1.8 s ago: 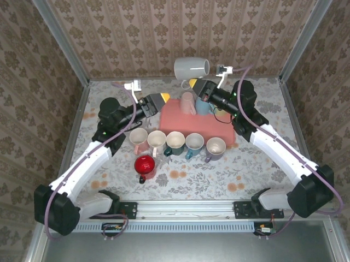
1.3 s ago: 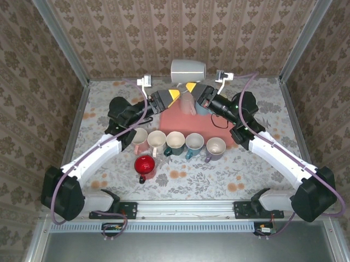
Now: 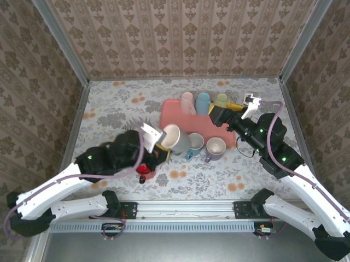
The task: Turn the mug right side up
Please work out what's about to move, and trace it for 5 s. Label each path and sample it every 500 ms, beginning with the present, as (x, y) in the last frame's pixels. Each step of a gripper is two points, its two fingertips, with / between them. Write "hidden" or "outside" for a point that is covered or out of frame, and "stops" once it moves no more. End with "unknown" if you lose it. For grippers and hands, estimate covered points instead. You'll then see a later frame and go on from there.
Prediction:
gray mug: (176, 140) (171, 160) (167, 165) (165, 166) stops
robot's left gripper: (167, 150)/(168, 151) (162, 172)/(163, 174) (161, 175)/(162, 176) (157, 175)/(159, 177) (154, 172)/(161, 176) (150, 147)/(157, 150) (155, 127)/(161, 130) (144, 122)/(151, 125) stops
robot's right gripper: (212, 105)/(227, 104) (209, 111)/(225, 110) (209, 113)/(225, 112) (208, 115)/(224, 114) (207, 116)/(224, 115) (202, 119)/(218, 118) (185, 110)/(200, 106) (183, 108)/(195, 104) (183, 108)/(195, 104) (187, 110)/(195, 107) (192, 108)/(193, 108)

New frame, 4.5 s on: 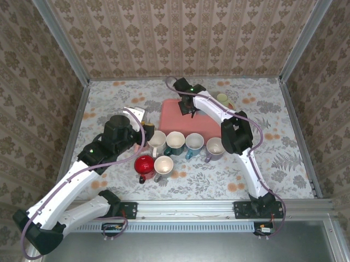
pale pink mug: hidden (188, 103) (190, 90) (198, 86) (205, 80) (207, 82) (207, 86) (206, 93) (205, 102) (199, 153) (192, 167)
robot's left gripper: (144, 122)/(152, 125) (144, 122)/(152, 125) (145, 122)/(155, 127) (167, 114)/(177, 119) (189, 104)/(189, 105) (191, 100)/(190, 102) (195, 105)/(195, 107) (197, 108)/(197, 109) (196, 111)/(196, 111) (189, 164)/(190, 165) (179, 174)/(179, 175)
robot's right gripper: (187, 110)/(195, 107) (192, 108)/(193, 108) (195, 97)/(196, 97) (198, 96)/(199, 97) (203, 93)/(204, 93) (202, 96)/(202, 97) (204, 101)/(204, 101) (202, 107)/(203, 107) (202, 108)/(205, 109) (231, 110)/(246, 110) (227, 117)/(244, 117)

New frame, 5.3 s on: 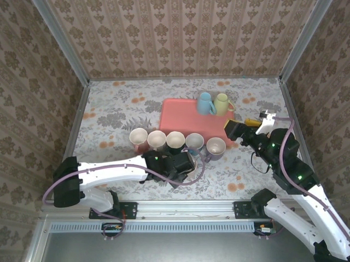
robot's left gripper: (178, 174)/(179, 175) (176, 174)/(177, 175) (174, 171)/(179, 175) (175, 169)/(180, 174) (164, 135)/(169, 137) (160, 126)/(164, 128) (161, 125)/(166, 127) stops
robot's right gripper: (228, 119)/(245, 120) (231, 122)/(248, 123) (230, 123)/(247, 124) (227, 123)/(245, 124) (208, 118)/(227, 117) (199, 106)/(217, 105) (198, 104)/(215, 101) (195, 107)/(210, 104) (197, 112)/(207, 110) (199, 108)/(204, 107) (202, 110)/(204, 110)

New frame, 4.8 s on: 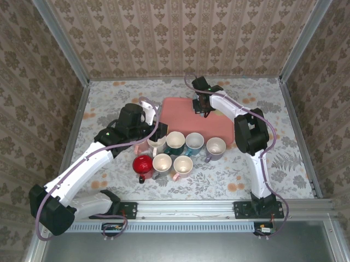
light blue mug: (202, 103) (205, 95) (212, 86) (217, 85) (213, 90) (210, 97) (211, 125) (216, 163) (209, 168) stops
robot's left gripper: (163, 125)/(167, 127) (163, 126)/(170, 129) (175, 114)/(182, 115) (196, 109)/(198, 109) (202, 107)/(203, 107) (204, 109)/(204, 108) (193, 126)/(195, 127) (200, 173)/(202, 175) (197, 173)/(199, 175) (197, 172)/(198, 174) (195, 170)/(200, 175)
robot's right gripper: (201, 109)/(203, 109) (205, 103)/(207, 103) (209, 97)/(210, 98) (212, 97)/(212, 98) (207, 107)/(207, 107) (207, 109)/(208, 109) (232, 108)/(242, 111) (241, 115)/(257, 119) (240, 121)/(255, 126) (239, 124)/(254, 128) (237, 125)/(252, 129)

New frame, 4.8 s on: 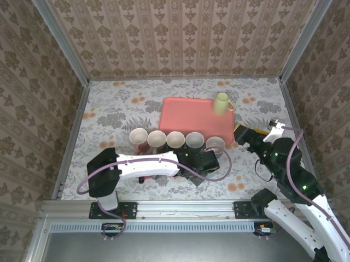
light green mug: (221, 104) (221, 104) (221, 104) (221, 104) (221, 104) (217, 106) (215, 107) (217, 105) (220, 104) (218, 82) (214, 77)
robot's left gripper: (195, 171)/(199, 176) (196, 169)/(201, 174) (180, 140)/(185, 143) (167, 128)/(173, 130) (168, 126)/(174, 129) (167, 126)/(173, 129) (167, 126)/(173, 129) (167, 126)/(173, 129) (166, 126)/(172, 128) (166, 118)/(177, 122) (189, 100)/(193, 98)
robot's right gripper: (238, 125)/(253, 129) (235, 124)/(251, 129) (224, 118)/(243, 120) (226, 94)/(244, 100) (219, 92)/(231, 101) (212, 99)/(223, 107) (213, 105)/(226, 107) (215, 112)/(222, 112) (218, 111)/(220, 111) (217, 93)/(219, 93) (211, 90)/(211, 90)

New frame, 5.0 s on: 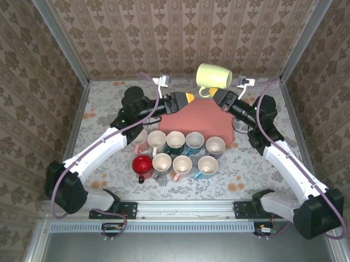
light green mug: (214, 77) (210, 81) (206, 86) (216, 108) (240, 162) (241, 164) (236, 161) stops
robot's left gripper: (190, 100)/(193, 98) (198, 94)/(198, 92) (200, 98)/(200, 98) (207, 121)/(208, 122) (228, 165)/(229, 167) (230, 165)/(230, 167) (224, 161)/(225, 163) (224, 161)/(225, 163) (223, 160)/(225, 164) (223, 154)/(226, 160) (159, 105)/(178, 116)
robot's right gripper: (211, 90)/(211, 90) (202, 91)/(202, 92) (205, 97)/(208, 99) (253, 91)/(269, 97) (267, 96)/(288, 101) (261, 105)/(283, 107) (255, 107)/(277, 109) (250, 108)/(272, 110) (248, 106)/(270, 108) (246, 106)/(268, 107) (237, 112)/(261, 111)

